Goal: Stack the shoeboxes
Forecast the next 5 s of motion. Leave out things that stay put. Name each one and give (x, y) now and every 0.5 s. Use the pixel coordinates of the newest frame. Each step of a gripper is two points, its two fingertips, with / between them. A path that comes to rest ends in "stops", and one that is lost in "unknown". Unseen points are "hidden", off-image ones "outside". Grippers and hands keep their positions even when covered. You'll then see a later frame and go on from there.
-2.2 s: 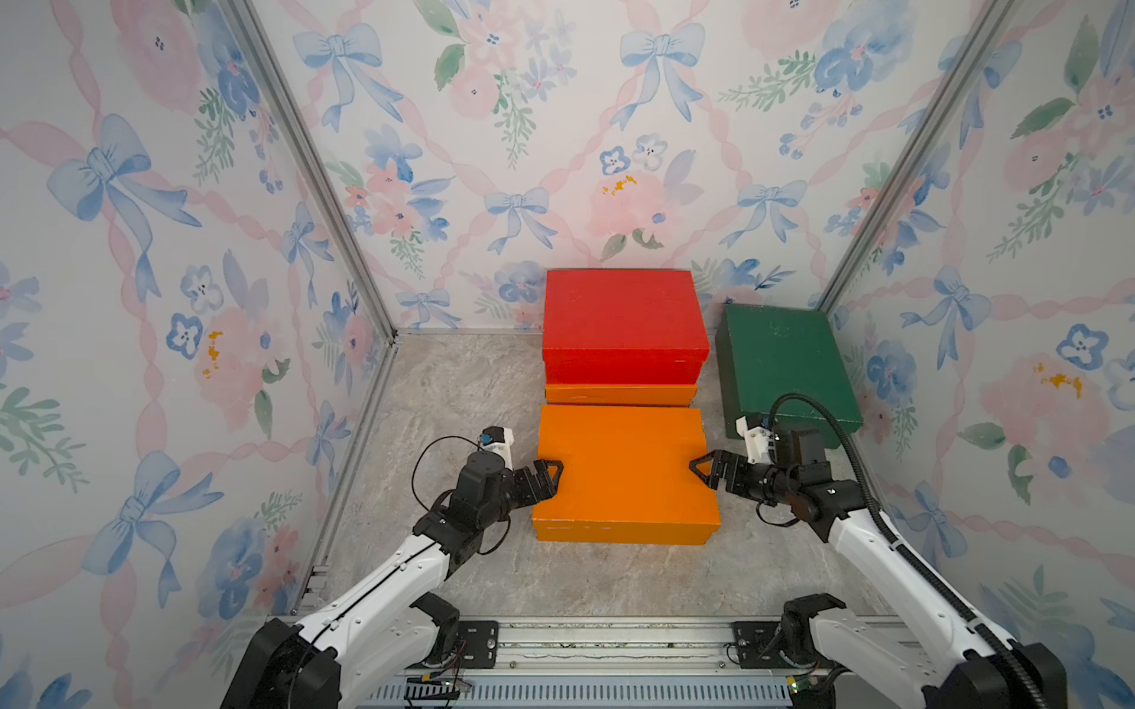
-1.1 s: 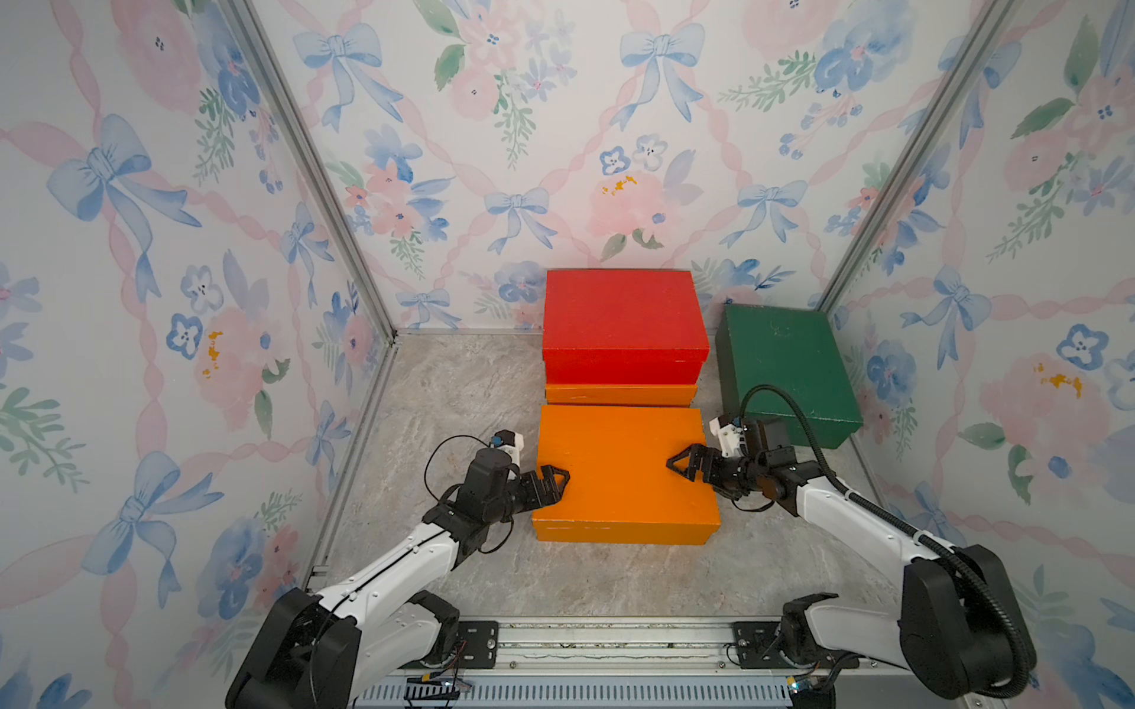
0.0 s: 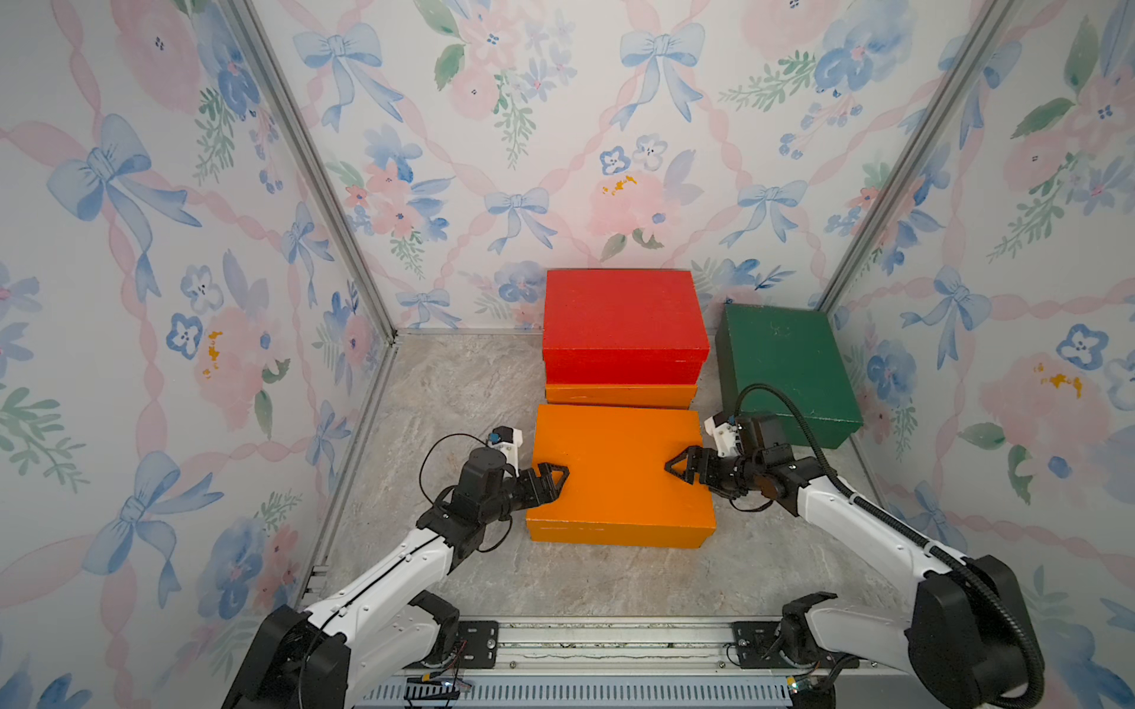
orange shoebox: (619, 477) (621, 466) (624, 454) (627, 437) (630, 418) (635, 395) (637, 378) (642, 358) (644, 335) (640, 307) (638, 287)
robot's left gripper: (537, 479)/(567, 471) (537, 474)/(566, 467) (539, 462)/(568, 455) (539, 452)/(569, 446) (539, 425)/(571, 420) (541, 405)/(573, 400) (543, 393)/(578, 388) (549, 370)/(585, 365) (552, 345)/(589, 339) (548, 313)/(585, 304) (547, 296)/(584, 286)
robot's right gripper: (666, 467)/(694, 479) (667, 458)/(695, 469) (671, 447)/(700, 457) (677, 435)/(706, 444) (683, 418)/(712, 426) (689, 397)/(719, 405) (694, 372)/(724, 381) (701, 354)/(730, 364) (705, 323)/(731, 335) (701, 293)/(724, 308) (699, 270)/(721, 287)

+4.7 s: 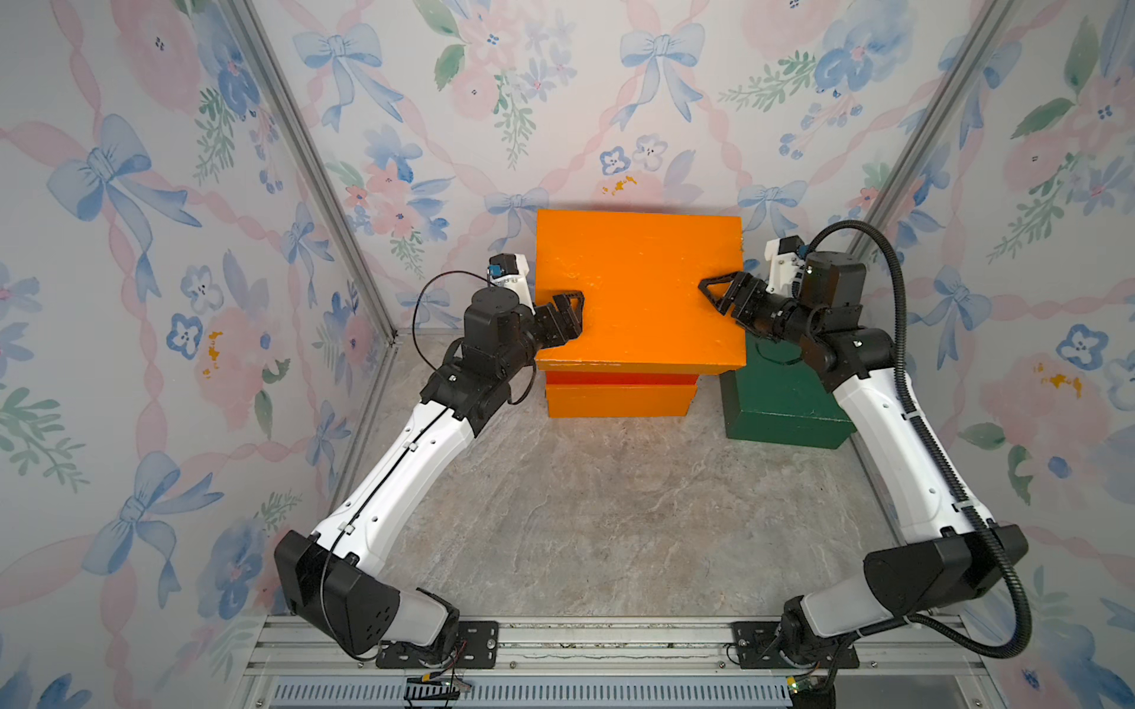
orange shoebox: (638, 296) (638, 282) (637, 267) (636, 263) (634, 267) (631, 268) (630, 271) (631, 274) (628, 278) (628, 283) (628, 288)
robot's left gripper: (547, 306)/(585, 297) (549, 288)/(585, 278) (549, 272)/(585, 261) (553, 273)/(586, 262) (552, 277)/(584, 265) (549, 278)/(580, 266) (547, 276)/(579, 263) (546, 278)/(580, 264) (542, 282)/(576, 268) (539, 281)/(572, 267) (528, 278)/(561, 264)
robot's right gripper: (700, 284)/(722, 300) (701, 257)/(722, 275) (700, 238)/(721, 257) (696, 244)/(716, 262) (693, 249)/(712, 267) (691, 250)/(709, 268) (690, 253)/(707, 271) (690, 254)/(708, 273) (687, 255)/(705, 274) (695, 251)/(712, 271) (703, 252)/(719, 272)

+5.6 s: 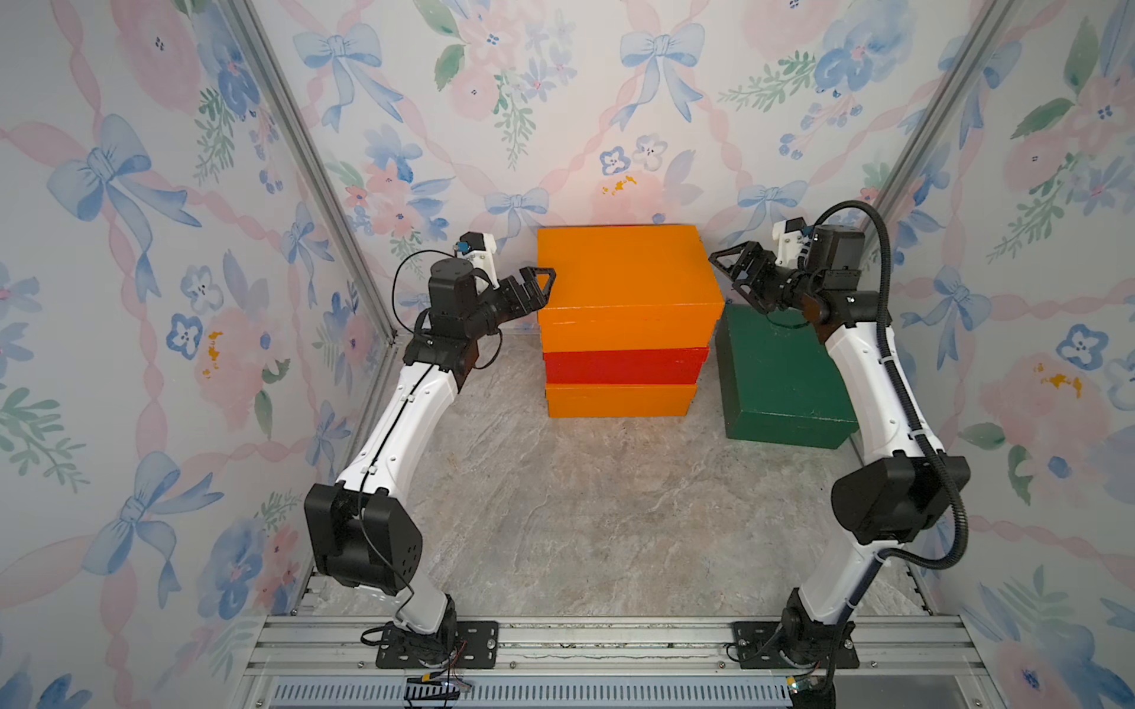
robot's left gripper: (520, 286)/(553, 272) (537, 304)/(572, 294) (539, 302)/(574, 292) (540, 297)/(575, 286) (539, 294)/(573, 281) (539, 293)/(573, 281) (539, 293)/(573, 281) (531, 293)/(566, 280) (508, 297)/(543, 283) (499, 335)/(538, 324) (531, 385)/(572, 382)
robot's right gripper: (714, 257)/(735, 282) (705, 279)/(726, 303) (695, 282)/(716, 304) (695, 287)/(716, 309) (692, 288)/(714, 309) (692, 288)/(714, 309) (693, 287)/(715, 309) (699, 286)/(720, 308) (728, 297)/(749, 322) (772, 348)/(803, 376) (776, 377)/(810, 403)

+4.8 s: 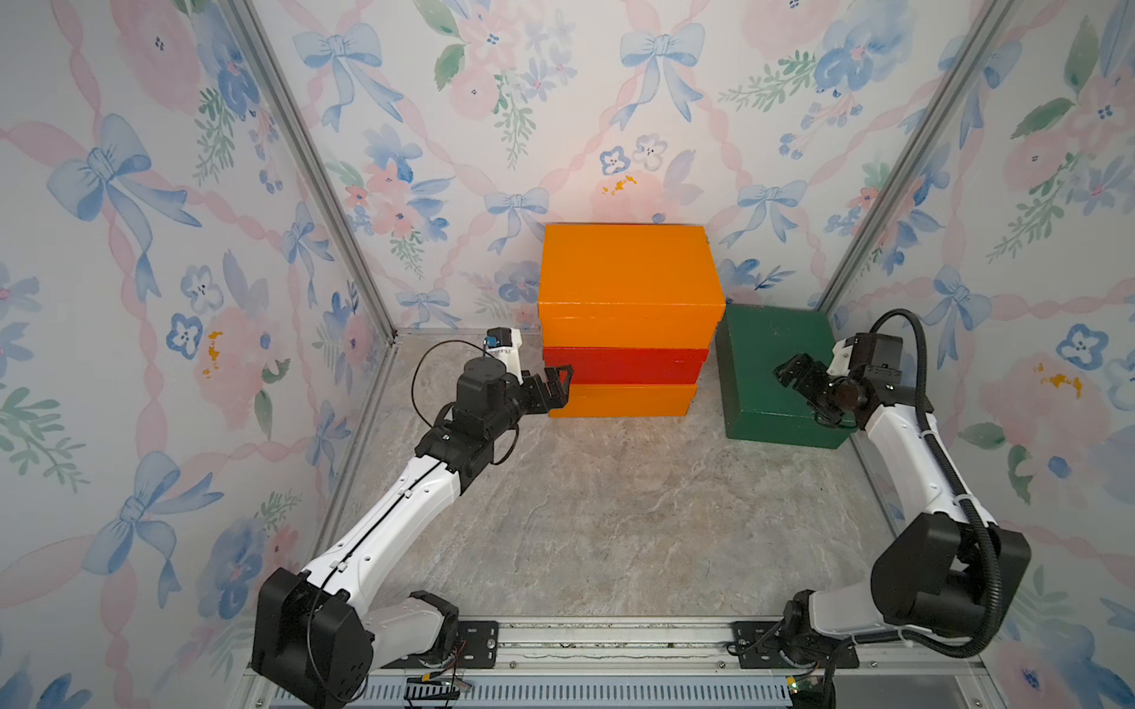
green shoebox: (784, 374) (784, 374) (784, 374) (779, 379) (772, 389) (768, 411) (778, 436) (784, 471) stops
robot's left gripper: (529, 373)/(569, 368) (533, 395)/(574, 394) (531, 402)/(572, 402) (532, 402)/(572, 402) (532, 402)/(572, 402) (529, 402)/(569, 403) (528, 402)/(568, 402) (527, 401)/(567, 401) (542, 407)/(583, 409) (615, 440)/(655, 446) (672, 455)/(712, 460)
robot's right gripper: (777, 371)/(810, 399) (772, 386)/(807, 411) (772, 381)/(808, 405) (762, 386)/(800, 406) (745, 402)/(785, 419) (715, 431)/(759, 442) (685, 449)/(729, 453) (653, 461)/(696, 461) (674, 440)/(719, 445) (828, 415)/(869, 449) (854, 430)/(895, 466)

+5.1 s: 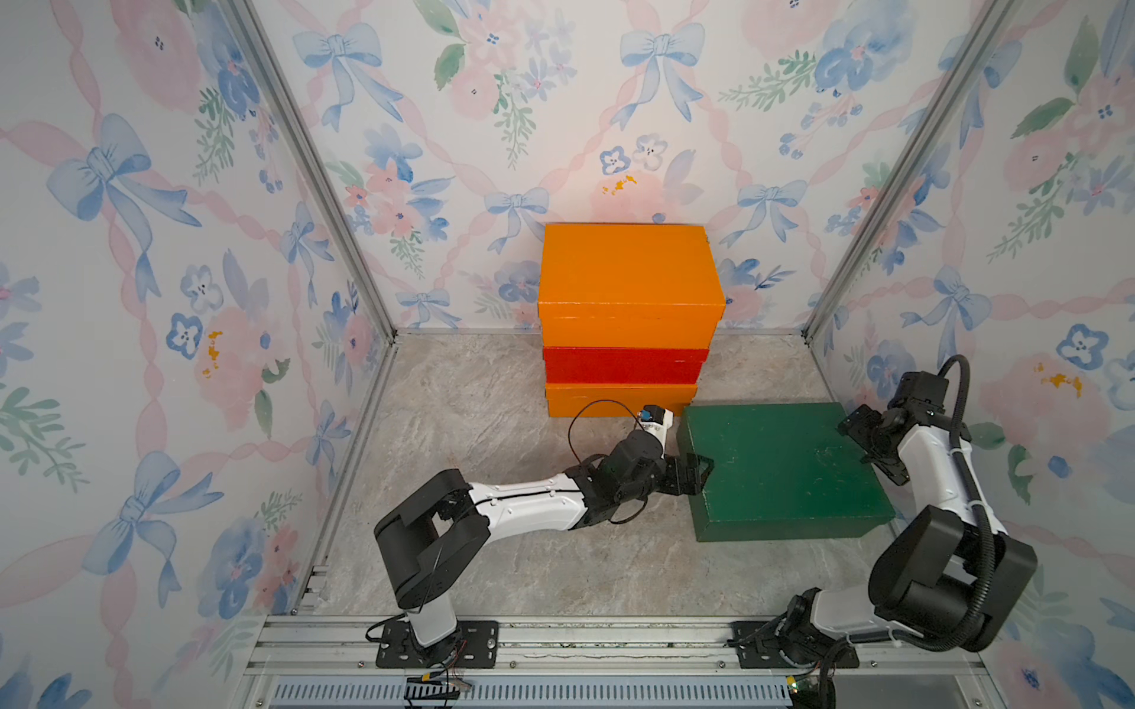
green shoebox: (784, 471) (770, 468) (733, 462) (700, 461) (666, 461) (641, 464) (631, 464) stops
robot's left gripper: (672, 459)/(712, 463) (665, 459)/(706, 462) (645, 456)/(684, 456) (614, 463)/(653, 461) (584, 463)/(621, 458) (554, 462)/(590, 453) (542, 456)/(578, 446) (540, 456)/(576, 447) (538, 448)/(574, 441) (535, 449)/(571, 443) (534, 457)/(570, 451)
robot's right gripper: (850, 432)/(890, 468) (818, 427)/(857, 459) (774, 427)/(816, 451) (736, 431)/(779, 448) (703, 438)/(747, 448) (677, 449)/(719, 455) (667, 454)/(706, 459) (675, 450)/(713, 456) (710, 435)/(744, 446) (710, 453)/(745, 465) (690, 458)/(722, 470)

